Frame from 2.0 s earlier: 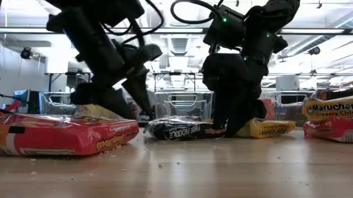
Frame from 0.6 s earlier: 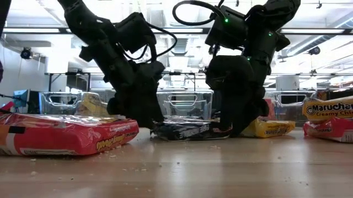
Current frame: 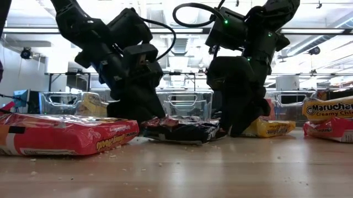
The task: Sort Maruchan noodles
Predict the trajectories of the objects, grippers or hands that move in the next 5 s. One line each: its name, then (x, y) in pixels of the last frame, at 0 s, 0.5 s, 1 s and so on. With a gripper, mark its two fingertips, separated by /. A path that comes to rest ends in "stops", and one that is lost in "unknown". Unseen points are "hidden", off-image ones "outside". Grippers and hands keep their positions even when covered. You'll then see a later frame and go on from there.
robot's left gripper: (157, 129)/(163, 118) (162, 124)/(169, 111) (157, 126)/(168, 112) (149, 134)/(160, 123) (164, 132)/(173, 119) (163, 133)/(170, 123) (164, 122)/(168, 116) (161, 119)/(164, 113) (154, 125)/(157, 119) (149, 122)/(153, 109) (160, 130)/(167, 121)
robot's right gripper: (227, 139)/(236, 144) (229, 140)/(237, 145) (228, 140)/(237, 144) (227, 140)/(236, 144) (228, 141)/(237, 144) (228, 140)/(237, 144) (232, 112)/(241, 121) (238, 95)/(249, 109) (233, 108)/(244, 120) (230, 135)/(240, 144) (224, 152)/(233, 157)

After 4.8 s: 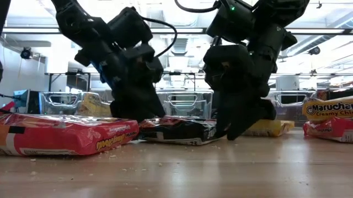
black Fire Noodle packet: (180, 130) (180, 129) (181, 117) (179, 115) (175, 115) (177, 115) (188, 84) (188, 49) (178, 52) (181, 44) (184, 35)
robot's left gripper: (156, 129)/(162, 118) (166, 134)/(173, 121) (175, 113)/(183, 96) (174, 114)/(182, 96) (172, 115)/(178, 103) (171, 111)/(176, 100) (179, 79)/(183, 70) (182, 47)/(187, 39) (173, 51)/(180, 44) (173, 46)/(179, 39) (174, 38)/(181, 29)
robot's right gripper: (222, 140)/(231, 147) (229, 169)/(238, 171) (226, 162)/(234, 164) (219, 152)/(228, 156) (213, 139)/(221, 143) (233, 100)/(238, 107) (238, 61)/(238, 72) (216, 12)/(215, 28) (210, 33)/(215, 43) (215, 46)/(222, 55) (208, 30)/(212, 49)

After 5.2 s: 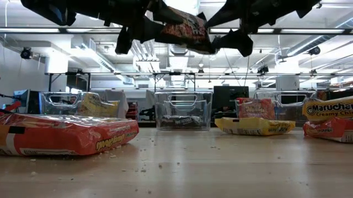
black Fire Noodle packet: (185, 31) (187, 22) (190, 12) (191, 12) (191, 14) (194, 19) (200, 25) (202, 51) (196, 68) (191, 85) (187, 96)
robot's left gripper: (176, 30)/(181, 21) (181, 15)/(185, 4) (181, 14)/(186, 3) (180, 15)/(186, 3) (179, 13)/(186, 1) (174, 24)/(181, 15) (159, 33)/(167, 27) (157, 38)/(165, 32) (151, 48)/(160, 43) (140, 59)/(149, 56) (136, 57)/(146, 54)
robot's right gripper: (206, 26)/(210, 45) (202, 3)/(201, 24) (200, 2)/(200, 15) (200, 2)/(200, 11) (200, 4)/(200, 12) (201, 10)/(201, 17) (206, 17)/(206, 24) (208, 43)/(210, 46) (199, 63)/(201, 64) (193, 75)/(194, 75) (189, 90)/(189, 89)

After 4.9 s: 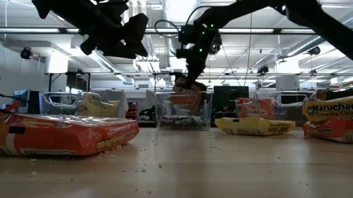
black Fire Noodle packet: (188, 95) (187, 101) (187, 107) (186, 110) (186, 111) (186, 112) stops
robot's left gripper: (137, 57)/(146, 55) (134, 54)/(144, 52) (134, 54)/(144, 53) (134, 54)/(144, 53) (134, 55)/(144, 53) (134, 55)/(143, 53) (134, 55)/(143, 53) (133, 56)/(143, 55) (132, 68)/(142, 65) (149, 55)/(158, 48) (172, 47)/(184, 38)
robot's right gripper: (189, 85)/(189, 85) (190, 97)/(190, 97) (190, 99)/(191, 98) (191, 103)/(190, 102) (192, 98)/(191, 95) (190, 88)/(190, 86) (187, 75)/(185, 81) (193, 53)/(191, 66) (225, 26)/(219, 46) outside/(269, 29) outside/(313, 36)

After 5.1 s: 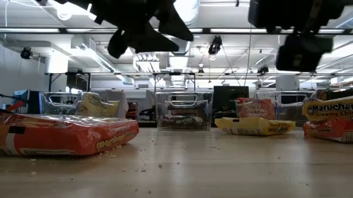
yellow ramen packet: (255, 127) (255, 127) (255, 127) (255, 127) (252, 127) (246, 127) stops
yellow Maruchan creamy chicken packet: (340, 108) (340, 108) (340, 108) (340, 108) (334, 106) (325, 103) (327, 103) (335, 101) stops
red Maruchan packet: (339, 130) (339, 130) (339, 130) (339, 130) (331, 129) (318, 128) (314, 126) (320, 125) stops
robot's left gripper: (180, 48)/(192, 38) (208, 63)/(222, 49) (264, 82)/(275, 64) (267, 85)/(279, 72) (295, 102)/(308, 89) (292, 106)/(304, 93) (283, 106)/(295, 96) (285, 95)/(296, 83) (293, 87)/(305, 76) (300, 72)/(311, 59) (305, 80)/(316, 66)
robot's right gripper: (347, 4)/(328, 47) outside outside outside outside outside outside outside outside outside outside

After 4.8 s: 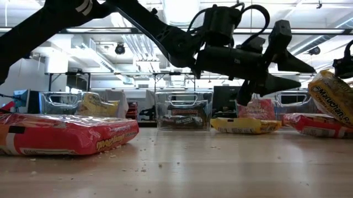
yellow ramen packet: (246, 125) (246, 125) (245, 125) (245, 125) (245, 125) (245, 125) (245, 125) (242, 125) (235, 125) (233, 126) (231, 126)
yellow Maruchan creamy chicken packet: (336, 100) (331, 100) (325, 104) (323, 107) (323, 107) (321, 107) (320, 107) (318, 106) (312, 106) (310, 108) (307, 109)
red Maruchan packet: (321, 125) (321, 126) (318, 126) (315, 125) (315, 125) (315, 125) (314, 125) (309, 125) (302, 124) (301, 125) (299, 125)
robot's left gripper: (302, 82)/(313, 68) (307, 78)/(318, 64) (304, 84)/(315, 71) (299, 92)/(310, 80) (291, 96)/(302, 86) (286, 98)/(297, 88) (282, 95)/(293, 86) (288, 89)/(299, 78) (285, 90)/(296, 80) (280, 99)/(291, 88) (275, 106)/(286, 96)
robot's right gripper: outside outside outside outside outside outside outside outside (341, 128)/(341, 125) (335, 126)/(334, 123) (334, 126)/(333, 123)

